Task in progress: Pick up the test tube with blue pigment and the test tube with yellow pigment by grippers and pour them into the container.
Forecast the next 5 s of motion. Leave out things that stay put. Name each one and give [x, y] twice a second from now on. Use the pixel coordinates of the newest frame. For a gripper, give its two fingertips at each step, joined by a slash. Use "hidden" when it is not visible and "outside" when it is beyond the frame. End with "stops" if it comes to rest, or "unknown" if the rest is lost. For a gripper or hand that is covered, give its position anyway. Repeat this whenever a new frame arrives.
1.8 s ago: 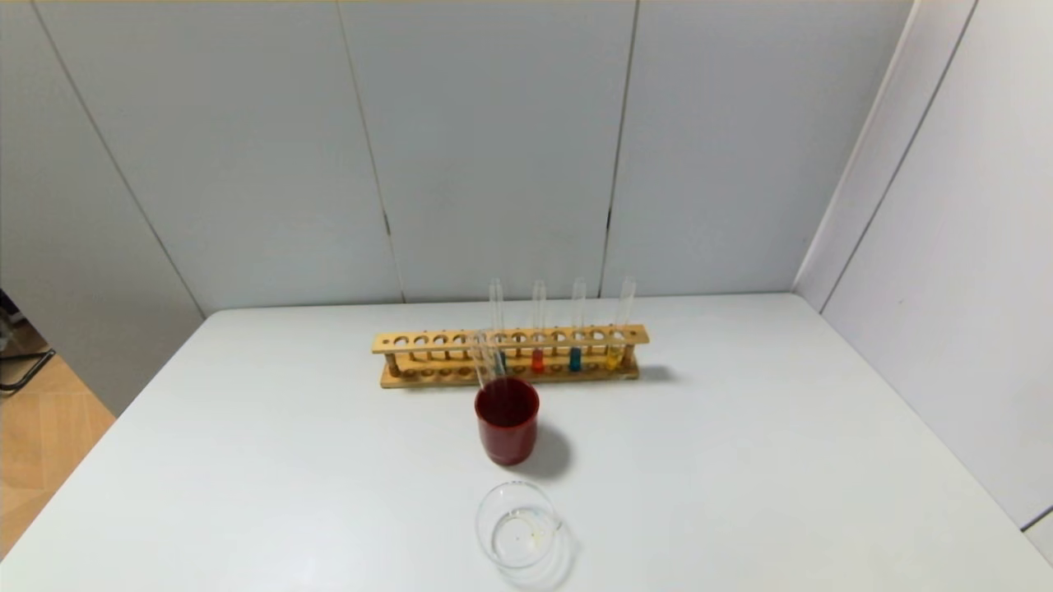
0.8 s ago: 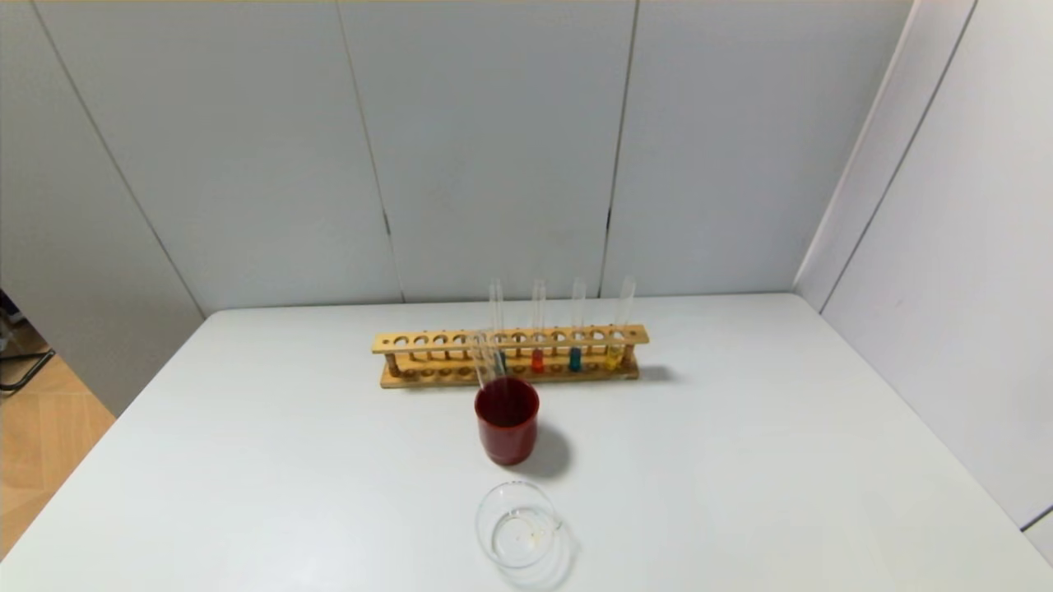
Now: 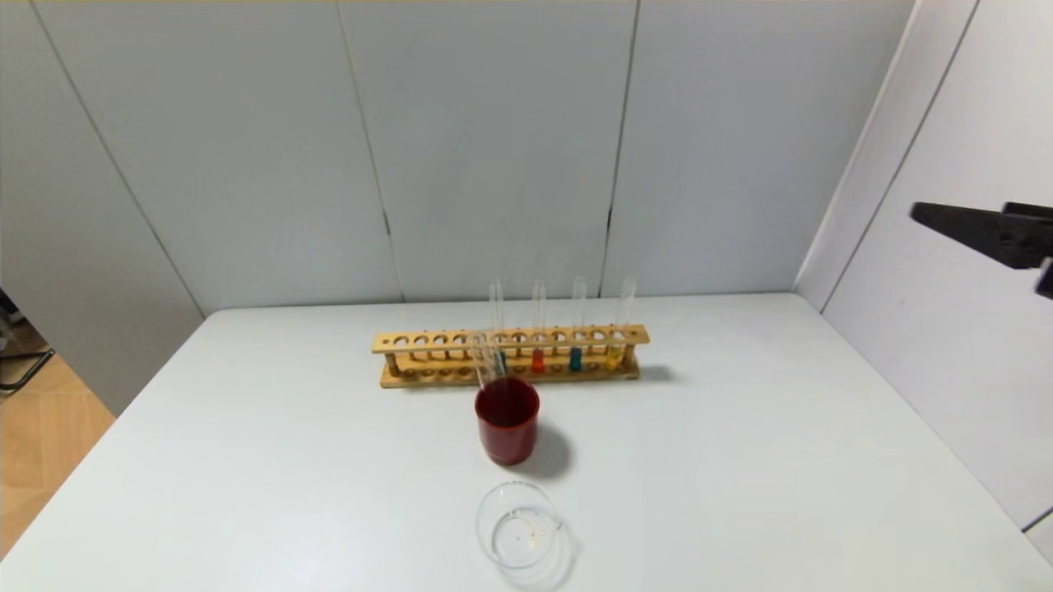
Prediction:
test tube with yellow pigment: [620, 324] [620, 324] [620, 324] [620, 324] [620, 324] [620, 324] [620, 324] [620, 324] [625, 288] [639, 262] [683, 314]
robot's right gripper: [919, 193]/[1007, 199] [737, 249]/[792, 241] [664, 314]/[709, 291] [641, 328]/[684, 307] [612, 321]/[652, 299] [602, 312]/[641, 291] [592, 314]/[627, 295] [599, 308]/[608, 303] [598, 298]/[606, 294] [626, 197]/[635, 193] [693, 159]/[704, 155]

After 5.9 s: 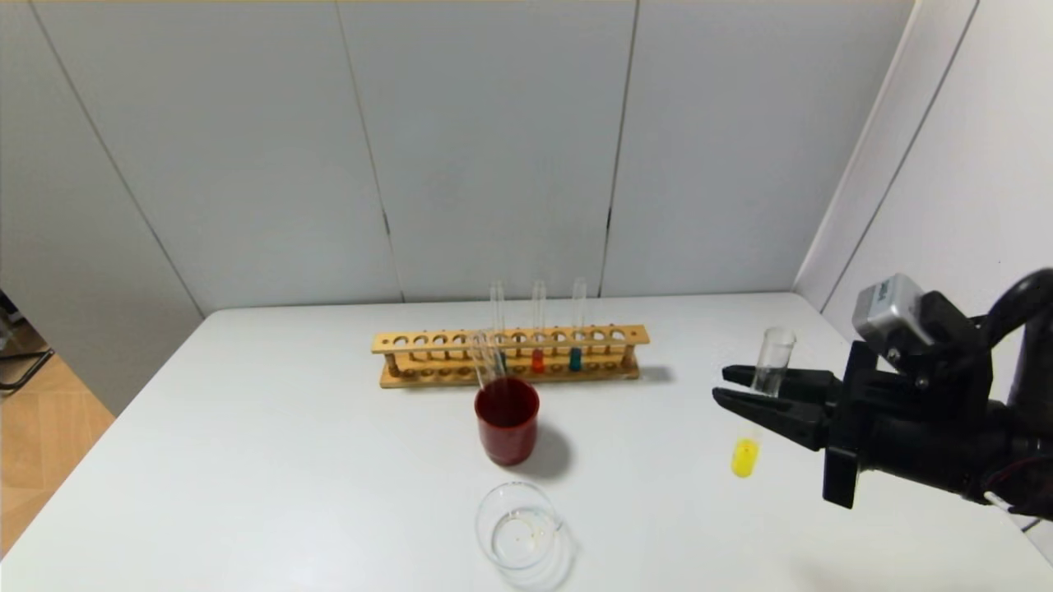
test tube with yellow pigment: [760, 405] [708, 430] [655, 455] [635, 455] [620, 451] [605, 450] [596, 447] [593, 442] [591, 438] [589, 432] [587, 426]
robot's right gripper: [723, 385]/[732, 370] [663, 435]/[669, 417] [599, 454]/[604, 435] [599, 455]/[601, 437] [581, 448]/[581, 430] [581, 447]/[579, 431] [579, 452]/[575, 435] [575, 444]/[569, 428] [581, 451]/[574, 436] [580, 433]/[571, 418] [576, 429]/[567, 414]

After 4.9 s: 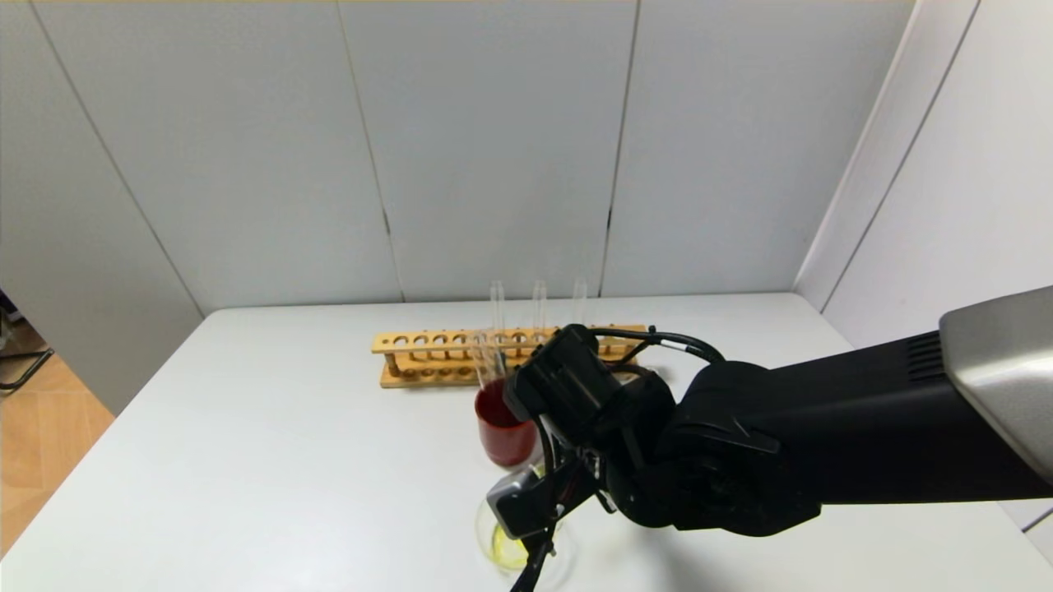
test tube with yellow pigment: [587, 428] [587, 421] [586, 416] [581, 416] [579, 417] [579, 413] [574, 417] [560, 427] [546, 436] [540, 397] [533, 358]
robot's right gripper: [576, 430]/[567, 415] [577, 424]/[567, 410] [578, 410]/[567, 397] [578, 411]/[566, 399] [574, 417]/[561, 405] [576, 419]/[564, 408] [572, 425]/[559, 413] [554, 412]/[543, 399] [506, 436]/[507, 417] [468, 305]/[485, 298] [516, 286]/[532, 284]

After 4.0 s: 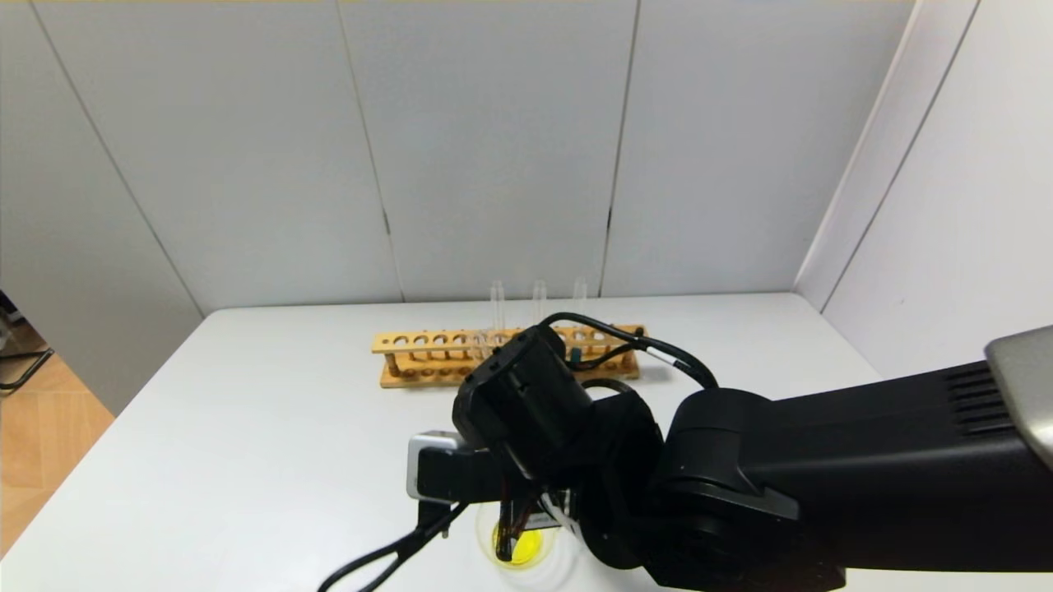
test tube with yellow pigment: [546, 436] [540, 397] [533, 358] [528, 339] [527, 361] [525, 376] [526, 391] stops
robot's right gripper: [506, 436]/[507, 417] [468, 305]/[485, 298] [516, 286]/[532, 284] [512, 311]/[527, 309] [512, 328]/[526, 326] [503, 343]/[527, 339] [480, 344]/[547, 331] [501, 294]/[575, 285] [602, 318]/[676, 309] [599, 347]/[668, 337] [572, 316]/[634, 306]

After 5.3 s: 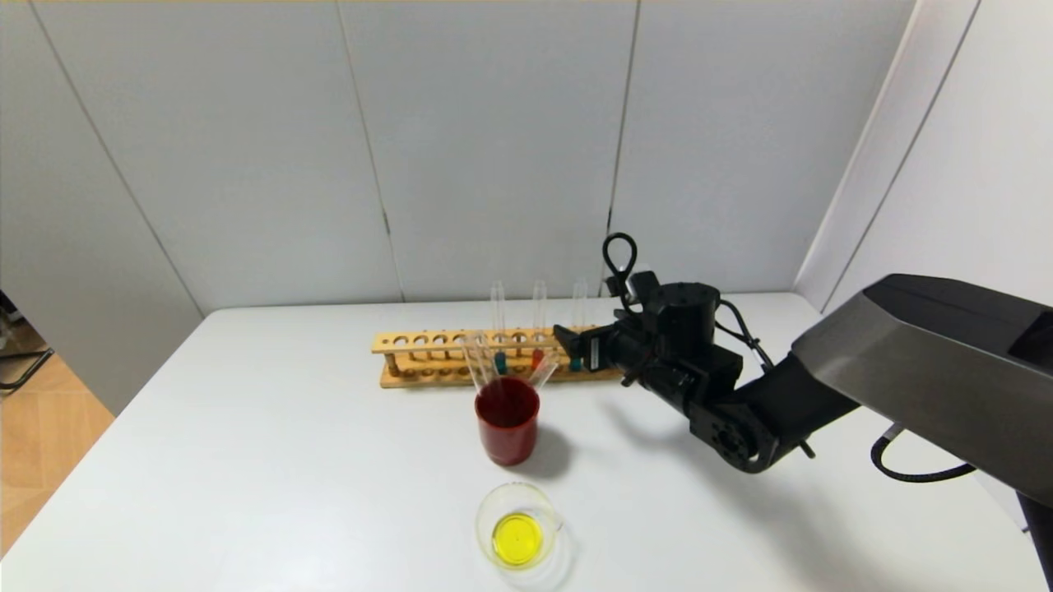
test tube with blue pigment: [577, 324] [577, 324] [577, 324] [583, 279] [589, 234] [613, 207] [647, 295] [661, 410] [661, 453] [645, 458] [629, 462]
robot's right gripper: [559, 320]/[619, 309] [556, 325]/[615, 313] [559, 320]/[591, 313] [568, 314]/[577, 312] [568, 255]/[578, 254] [609, 150]/[622, 149] [635, 290]/[648, 283] [644, 416]/[653, 403] [634, 447]/[637, 432] [604, 466]/[605, 449] [588, 467]/[586, 451]

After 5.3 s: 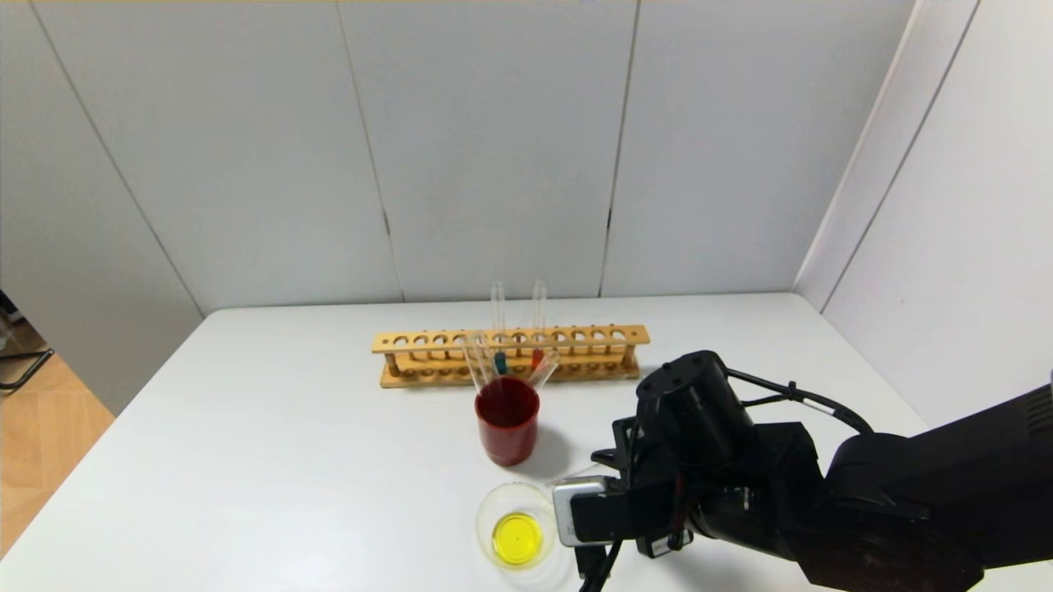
test tube with blue pigment: [619, 465] [609, 454] [606, 451] [604, 451] [601, 450] [598, 449] [595, 448] [592, 444] [587, 438] [585, 432] [584, 428]
robot's right gripper: [600, 470]/[598, 455] [597, 457]/[593, 442] [603, 450]/[598, 435] [604, 447]/[599, 433] [597, 453]/[591, 440] [590, 452]/[584, 439] [587, 446]/[580, 433] [578, 441]/[571, 428] [578, 438]/[570, 425] [575, 433]/[567, 421] [577, 428]/[568, 415]

